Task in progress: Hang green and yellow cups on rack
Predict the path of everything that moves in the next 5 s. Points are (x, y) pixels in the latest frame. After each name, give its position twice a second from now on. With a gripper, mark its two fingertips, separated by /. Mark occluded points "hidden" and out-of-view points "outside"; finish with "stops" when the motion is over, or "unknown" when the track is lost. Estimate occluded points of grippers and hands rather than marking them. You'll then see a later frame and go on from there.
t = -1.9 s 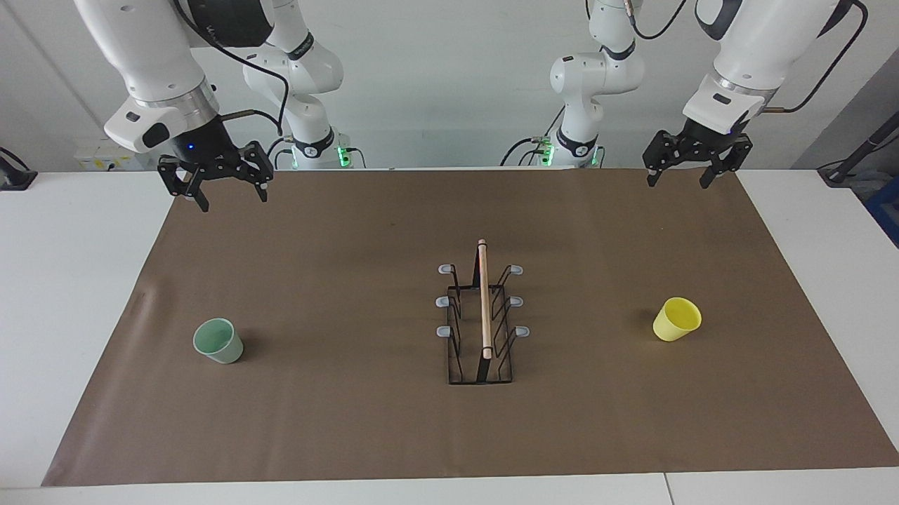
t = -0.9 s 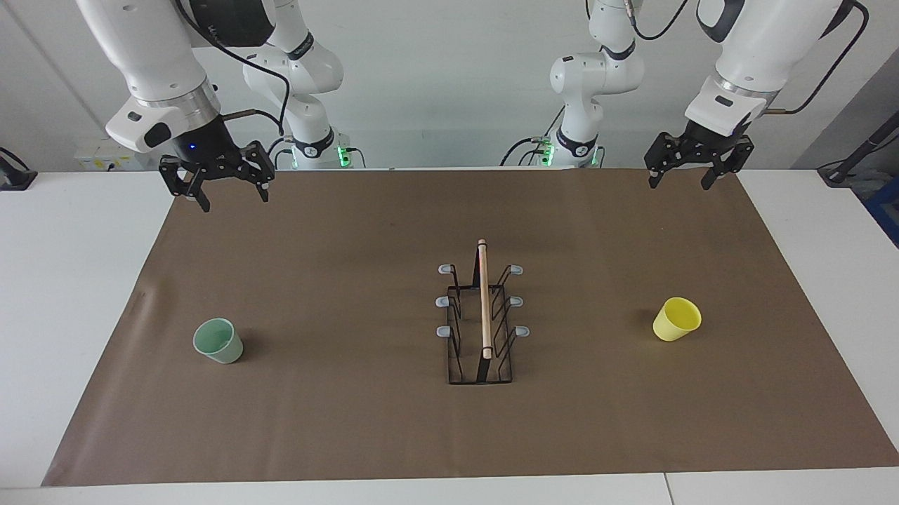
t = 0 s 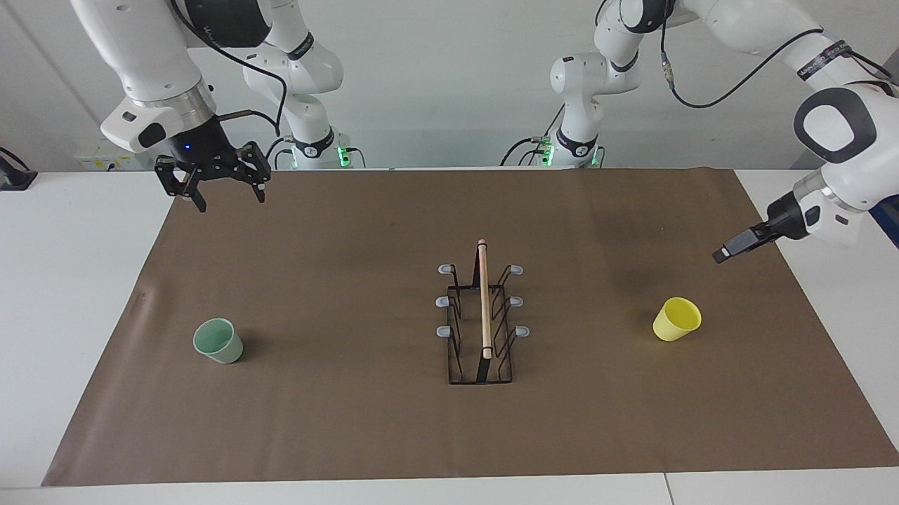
green cup: (218, 341) (218, 341) (218, 341) (218, 341) (218, 341) (218, 341) (214, 340) (206, 339) (198, 338) (199, 338) (215, 328)
robot's left gripper: (718, 259)/(744, 249) (736, 293)/(725, 267) (721, 313)/(692, 284) (720, 316)/(687, 288) (712, 327)/(678, 299) (702, 333)/(669, 306) (701, 340)/(666, 313) (698, 344)/(662, 318) (693, 348)/(657, 322) (682, 348)/(657, 330) (696, 351)/(669, 333)
robot's right gripper: (206, 208)/(260, 199) (205, 224)/(257, 208) (213, 274)/(249, 248) (250, 313)/(262, 282) (275, 336)/(266, 304) (259, 351)/(247, 320) (241, 358)/(230, 329) (217, 365)/(208, 338) (206, 366)/(199, 347) (206, 366)/(201, 347) (218, 355)/(220, 335)

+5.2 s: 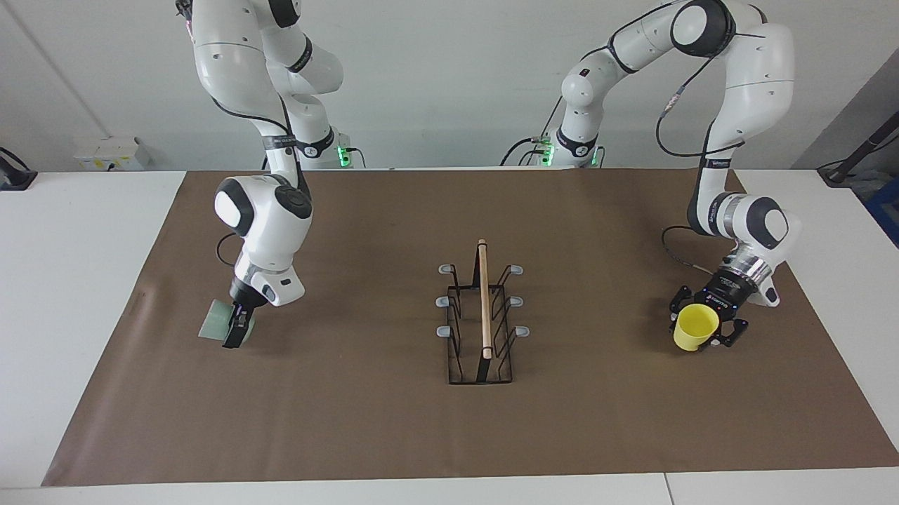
green cup: (225, 323) (273, 294) (319, 271) (353, 250) (384, 235) (416, 234) (443, 246) (454, 258) (454, 263) (450, 271) (449, 275)
yellow cup: (695, 327) (720, 325) (738, 317) (764, 301) (785, 286) (782, 281) (765, 285) (760, 286) (744, 282) (705, 274) (675, 261)
robot's left gripper: (701, 351)/(674, 334) (725, 350)/(699, 331) (745, 342)/(724, 322) (771, 331)/(754, 311) (807, 310)/(792, 289) (789, 311)/(782, 286) (778, 310)/(775, 284) (768, 310)/(767, 284) (758, 308)/(759, 281) (715, 298)/(713, 270) (684, 282)/(679, 254)
robot's right gripper: (226, 348)/(231, 326) (272, 318)/(283, 296) (320, 296)/(335, 274) (362, 268)/(380, 243) (389, 264)/(408, 237) (425, 256)/(445, 228) (443, 273)/(463, 248) (464, 276)/(481, 254) (460, 283)/(477, 262) (456, 290)/(473, 269) (446, 289)/(473, 261)

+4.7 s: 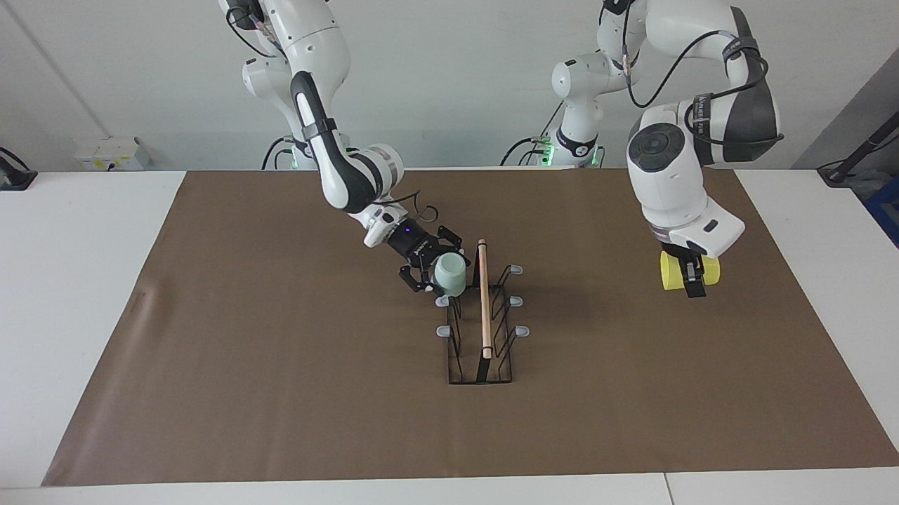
yellow cup: (690, 269) (666, 255) (656, 250) (631, 249) (599, 253) (578, 257) (554, 255) (542, 253) (541, 254) (535, 255) (527, 253)
robot's left gripper: (701, 291)/(696, 263) (680, 274)/(676, 246) (675, 268)/(671, 240) (648, 268)/(645, 240) (609, 274)/(607, 246) (590, 280)/(590, 253) (562, 278)/(565, 252) (548, 275)/(553, 250) (548, 277)/(553, 251) (541, 278)/(547, 253) (533, 275)/(539, 250)
robot's right gripper: (446, 294)/(469, 267) (448, 279)/(476, 252) (428, 282)/(454, 260) (394, 302)/(411, 284) (343, 308)/(349, 282) (306, 272)/(307, 240) (283, 242)/(295, 205) (271, 207)/(305, 175) (264, 202)/(304, 175) (243, 206)/(289, 186) (232, 214)/(281, 196)

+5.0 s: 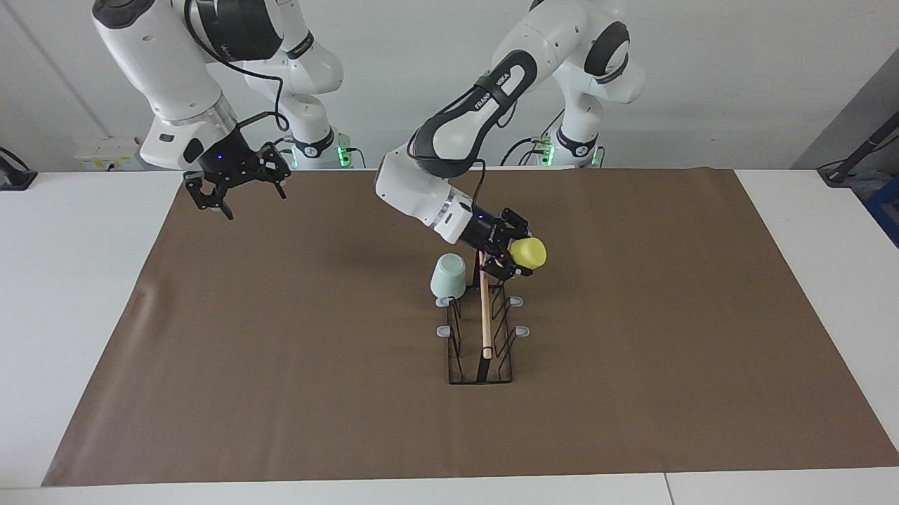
yellow cup: (527, 252) (516, 270) (507, 285) stops
robot's left gripper: (533, 275)/(539, 250) (525, 278)/(535, 243) (547, 283)/(553, 247) (614, 289)/(616, 249) (669, 307)/(678, 267) (664, 308)/(697, 283) (677, 278)/(723, 271) (682, 201)/(731, 200) (665, 179)/(713, 180) (676, 172)/(724, 173) (666, 169)/(714, 171)
robot's right gripper: (232, 215)/(281, 196) (234, 216)/(283, 199) (235, 215)/(284, 199) (229, 215)/(278, 200) (223, 214)/(273, 201) (195, 213)/(247, 203) (179, 210)/(232, 202) stops

